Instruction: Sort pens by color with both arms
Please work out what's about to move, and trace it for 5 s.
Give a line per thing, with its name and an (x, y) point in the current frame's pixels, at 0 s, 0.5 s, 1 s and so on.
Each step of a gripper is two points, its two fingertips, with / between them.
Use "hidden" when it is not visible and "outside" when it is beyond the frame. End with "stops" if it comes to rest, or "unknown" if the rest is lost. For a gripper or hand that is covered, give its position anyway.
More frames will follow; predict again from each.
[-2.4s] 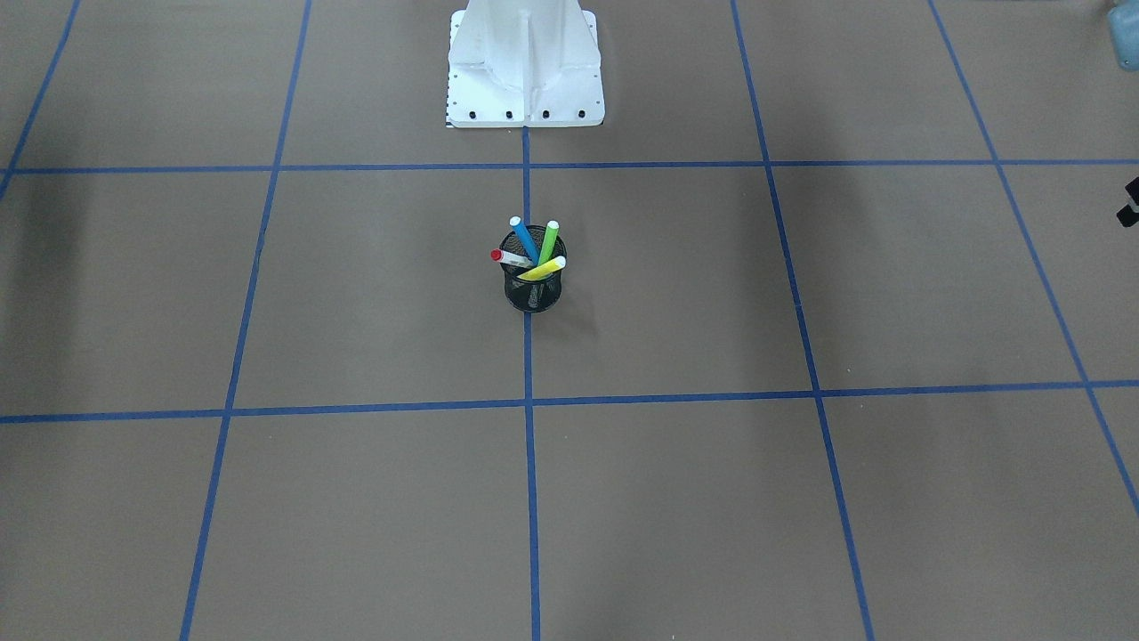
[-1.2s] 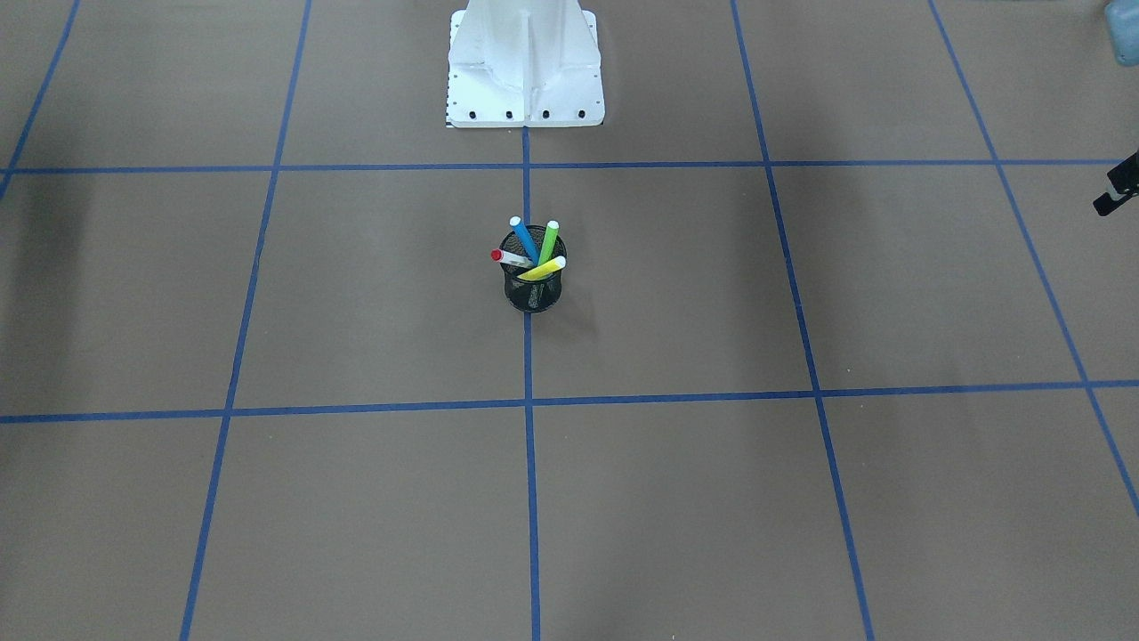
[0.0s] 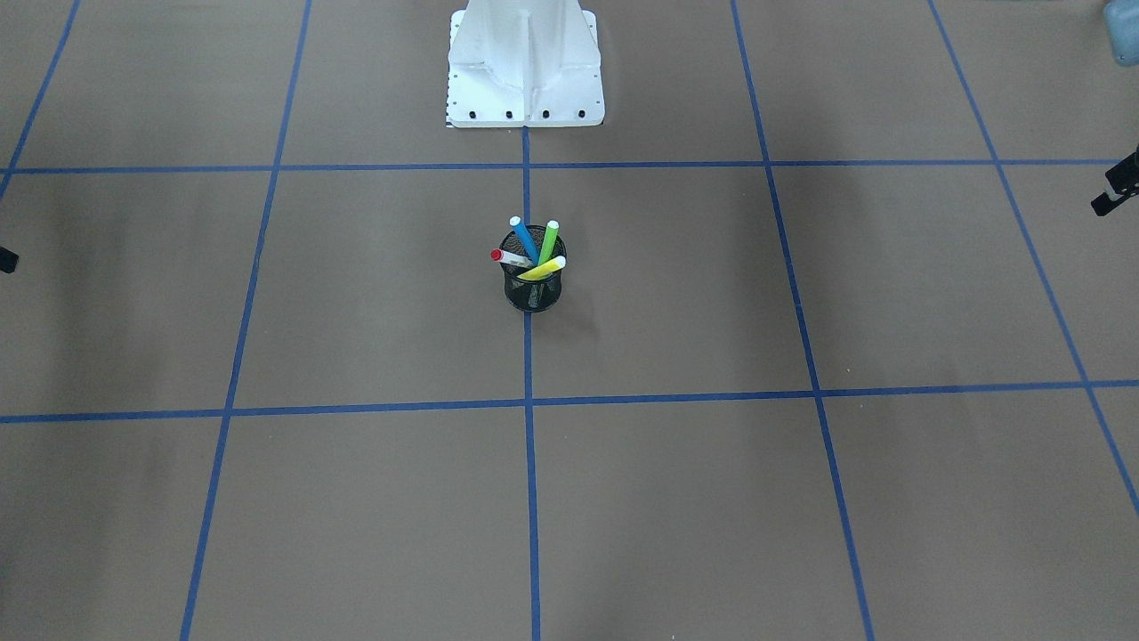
blue pen: (530, 251) (530, 251) (530, 251) (530, 251) (530, 251) (530, 251) (530, 251) (526, 249) (519, 244) (511, 240) (462, 281)
green pen: (543, 262) (543, 262) (543, 262) (543, 262) (543, 262) (543, 262) (543, 262) (540, 265) (534, 273) (528, 280) (528, 285)
robot's right gripper: (108, 268)/(48, 285) (338, 250)/(280, 261) (481, 215)/(424, 223) (531, 199)/(479, 208) (536, 212)/(486, 219) (533, 222)/(486, 228) (541, 223)/(501, 228) (542, 225)/(509, 230) (530, 228)/(519, 230) (509, 217)/(498, 218) (443, 190)/(432, 191)

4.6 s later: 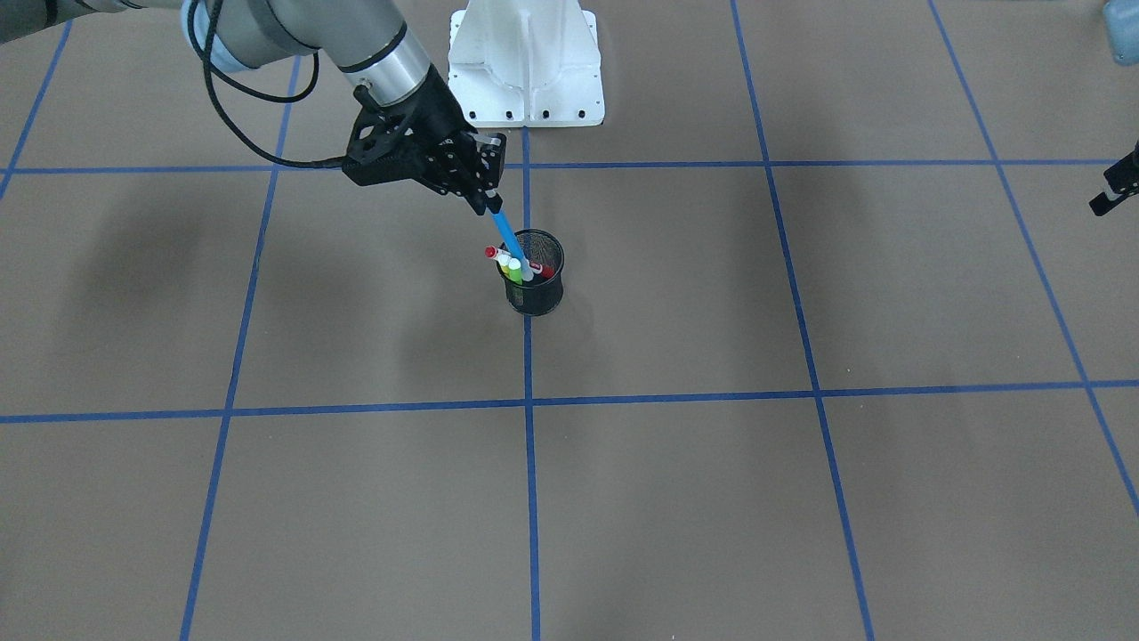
blue pen: (509, 239) (449, 293) (388, 348) (354, 396) (386, 427) (418, 459) (441, 480) stops
robot's left gripper: outside/(1098, 209) outside/(1098, 210) outside/(1099, 211) outside/(1101, 214) outside/(1103, 210) outside/(1106, 211) outside/(1108, 214) outside/(1108, 217) (1128, 243)/(1066, 241) (925, 269)/(871, 274) (685, 217)/(627, 238)
robot's right gripper: (497, 211)/(486, 212) (430, 190)/(418, 191) (372, 264)/(360, 265) (348, 368)/(333, 368) (411, 450)/(397, 449) (437, 449)/(424, 450) (444, 437)/(431, 437) (447, 434)/(427, 434) (469, 401)/(400, 408) (367, 370)/(296, 382) (230, 373)/(160, 381)

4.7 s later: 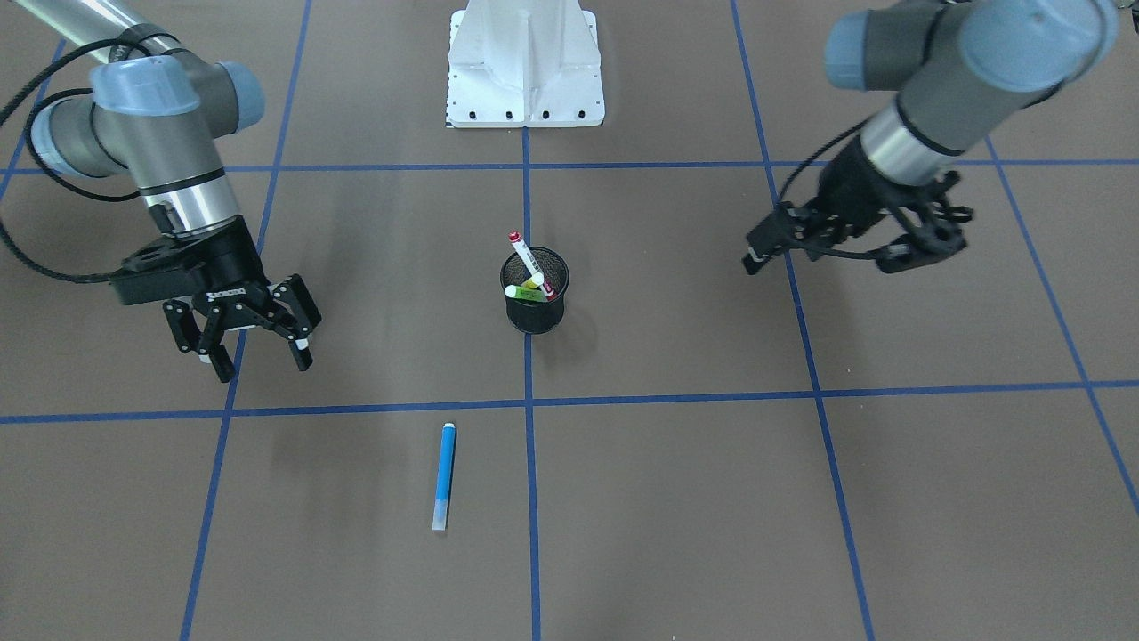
black mesh pen cup: (534, 290) (534, 290) (534, 290) (534, 290) (534, 290) (534, 290) (540, 287) (552, 281) stops
green pen: (532, 296) (532, 296) (532, 296) (532, 296) (532, 296) (532, 296) (540, 295) (553, 294) stops
yellow pen: (532, 290) (532, 290) (532, 290) (532, 290) (532, 290) (532, 290) (541, 289) (556, 286) (555, 286) (548, 288) (540, 290)
robot's left gripper: (797, 253)/(739, 265) (627, 202)/(570, 227) (553, 217)/(496, 251) (528, 226)/(476, 260) (544, 218)/(498, 247) (547, 221)/(505, 247) (546, 229)/(516, 248) (538, 236)/(527, 243) (527, 223)/(516, 229) (526, 180)/(513, 185) (543, 188)/(529, 193)
robot's right gripper: (300, 370)/(229, 380) (167, 379)/(97, 386) (127, 381)/(57, 389) stops

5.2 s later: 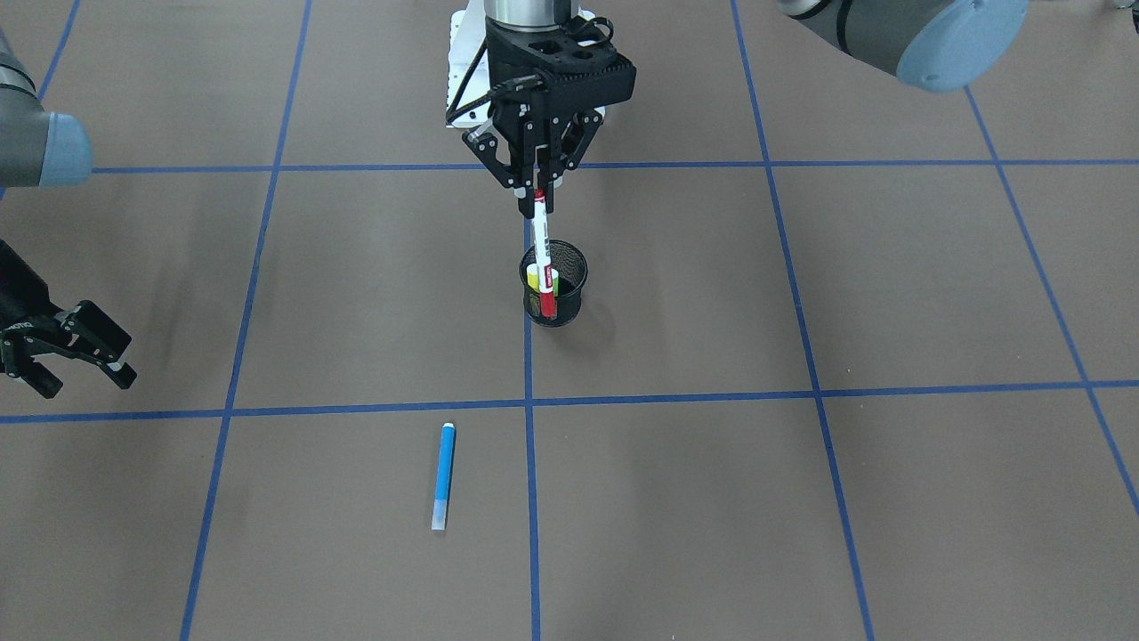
red and white marker: (543, 255) (526, 385) (515, 476) (512, 503) (494, 501) (473, 491) (467, 490) (461, 489) stops
robot's left gripper: (543, 212)/(529, 216) (517, 375)/(503, 379) (532, 465)/(519, 468) (519, 468)/(506, 471) (509, 457)/(495, 459) (521, 444)/(467, 449) (540, 426)/(467, 429) (689, 392)/(615, 389) (875, 337)/(804, 329) (979, 316)/(909, 305) (1012, 311)/(940, 298)
robot's right gripper: (128, 384)/(58, 392) (130, 385)/(60, 394) (132, 384)/(61, 394) (132, 384)/(62, 394) (132, 384)/(62, 394) (134, 384)/(63, 394) (188, 396)/(120, 404) (312, 395)/(249, 390) (452, 341)/(383, 337) (550, 286)/(481, 296) (571, 276)/(514, 306)

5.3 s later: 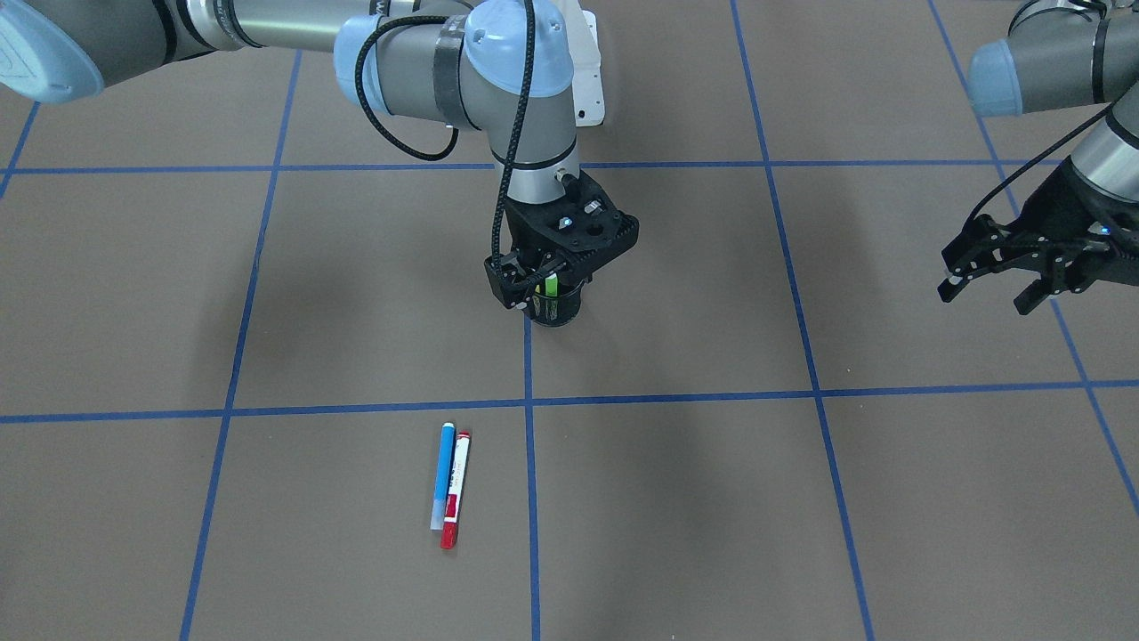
green pen: (552, 296) (552, 296) (553, 297) (553, 298) (553, 300) (559, 278) (558, 313) (549, 398) (540, 483) (533, 498) (525, 502)
robot's left gripper: (1015, 309)/(943, 297) (1028, 294)/(957, 284) (1033, 288)/(963, 280) (1035, 288)/(966, 280) (1037, 289)/(967, 281) (1036, 289)/(966, 281) (1035, 290)/(966, 281) (1036, 291)/(966, 283) stops
robot's right gripper: (582, 281)/(530, 314) (580, 267)/(540, 301) (577, 266)/(546, 293) (568, 274)/(554, 287) (565, 280)/(556, 288) (572, 247)/(561, 255) (569, 287)/(555, 294) (565, 387)/(550, 391) (553, 461)/(539, 463) (536, 477)/(523, 478) (548, 466)/(508, 472)

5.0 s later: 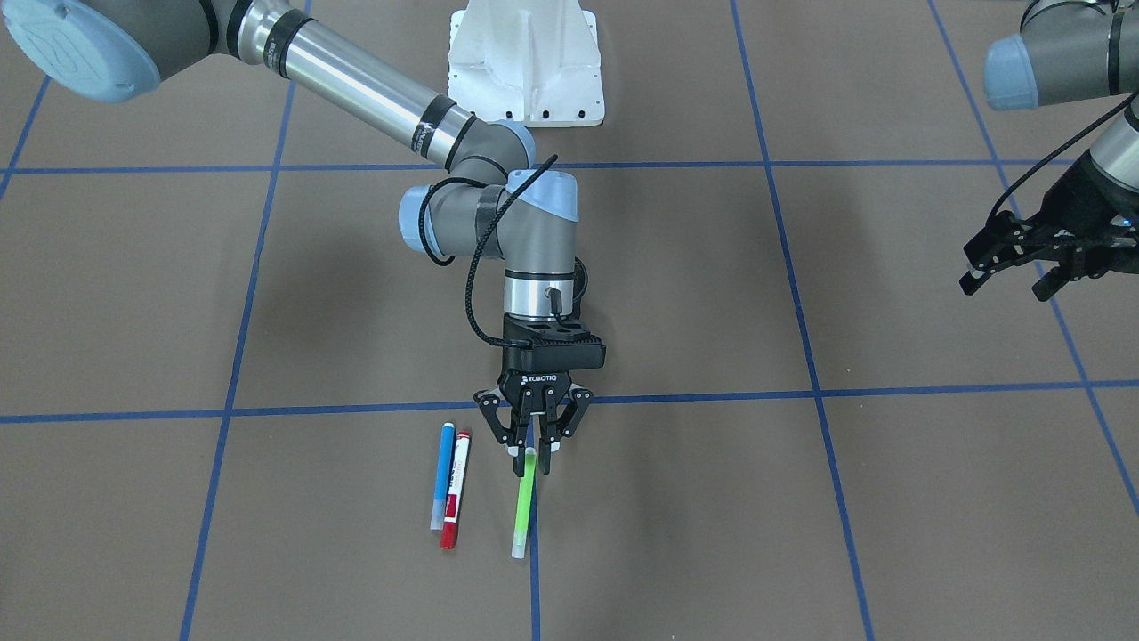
green pen: (525, 502) (508, 500) (493, 499) stops
robot's left gripper: (1034, 297)/(964, 291) (993, 305)/(924, 306) (822, 295)/(754, 304) (662, 268)/(595, 282) (583, 242)/(516, 258) (555, 259)/(491, 274) (559, 274)/(506, 285) (551, 279)/(519, 286) (539, 279)/(527, 281) (533, 276)/(520, 278) (525, 272)/(513, 274)
robot's right gripper: (548, 465)/(507, 471) (527, 422)/(453, 441) (347, 411)/(265, 434) (149, 399)/(67, 411) (102, 381)/(19, 391) (96, 382)/(14, 391) (96, 391)/(13, 400) (100, 393)/(18, 402) stops

